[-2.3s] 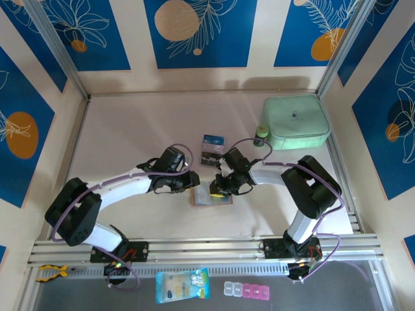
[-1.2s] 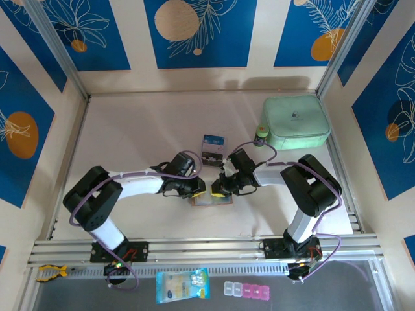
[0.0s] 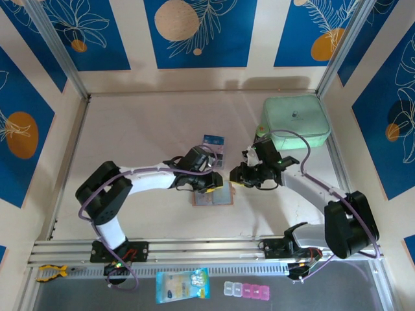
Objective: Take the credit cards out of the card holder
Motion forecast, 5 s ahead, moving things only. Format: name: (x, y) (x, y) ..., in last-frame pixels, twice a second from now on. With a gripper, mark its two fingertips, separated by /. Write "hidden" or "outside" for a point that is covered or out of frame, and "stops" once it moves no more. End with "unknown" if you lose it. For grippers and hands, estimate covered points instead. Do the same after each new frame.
robot's left gripper: (216, 188)/(222, 186) (223, 192)/(228, 190) (224, 193)/(230, 191) (221, 185)/(227, 183) (200, 189)/(204, 187) (197, 194)/(198, 193) (197, 194)/(197, 194) (197, 195)/(197, 194) (196, 195)/(197, 194) (196, 195)/(197, 194) (197, 192)/(198, 191)
robot's right gripper: (230, 180)/(234, 181) (235, 181)/(239, 183) (235, 182)/(240, 184) (231, 184)/(236, 186) (215, 185)/(219, 186) (210, 192)/(214, 193) (210, 194)/(213, 194) (209, 194)/(212, 194) (210, 193)/(213, 194) stops

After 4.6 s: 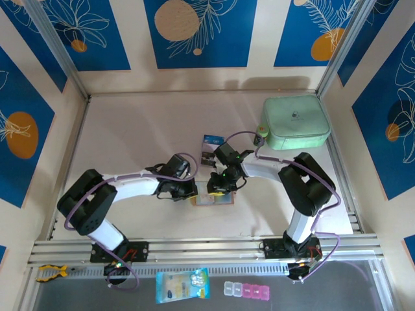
pale pink credit card: (205, 193) (205, 193) (207, 192) (207, 192) (208, 191) (208, 191) (211, 191) (219, 192) (221, 192) (220, 188) (222, 174)
robot's left gripper: (195, 194)/(196, 194) (198, 192)/(198, 192) (200, 194)/(200, 193) (200, 193)/(200, 193) (200, 193)/(201, 193) (200, 193)/(201, 193) (200, 193)/(200, 193) (200, 194)/(200, 193) (200, 193)/(200, 193) (204, 194)/(204, 194) (200, 194)/(200, 194)
robot's right gripper: (211, 193)/(215, 193) (211, 191)/(216, 191) (213, 192)/(217, 192) (213, 192)/(217, 193) (214, 190)/(216, 191) (213, 190)/(215, 191) (217, 189)/(217, 189) (224, 190)/(224, 190) (223, 190)/(224, 190) (223, 191)/(223, 191) (225, 176)/(225, 176)

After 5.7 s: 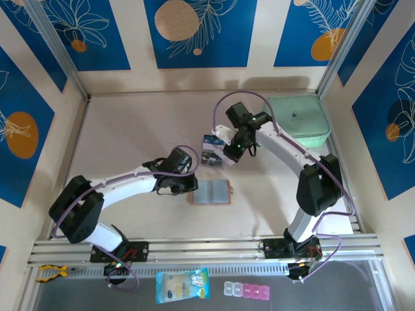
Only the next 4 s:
pale pink credit card: (224, 155) (221, 152) (217, 149) stops
robot's left gripper: (194, 188)/(196, 187) (183, 193)/(186, 192) (174, 194)/(180, 192) (150, 189)/(171, 183) (126, 175)/(149, 172) (117, 158)/(141, 158) (115, 151)/(138, 149) (122, 152)/(144, 152) (125, 149)/(147, 151)
robot's right gripper: (229, 155)/(229, 155) (221, 139)/(221, 139) (221, 146)/(221, 145) (225, 148)/(232, 136) (245, 164)/(264, 153) (265, 154)/(287, 153) (266, 145)/(287, 145) (264, 143)/(285, 143) (263, 143)/(284, 143)

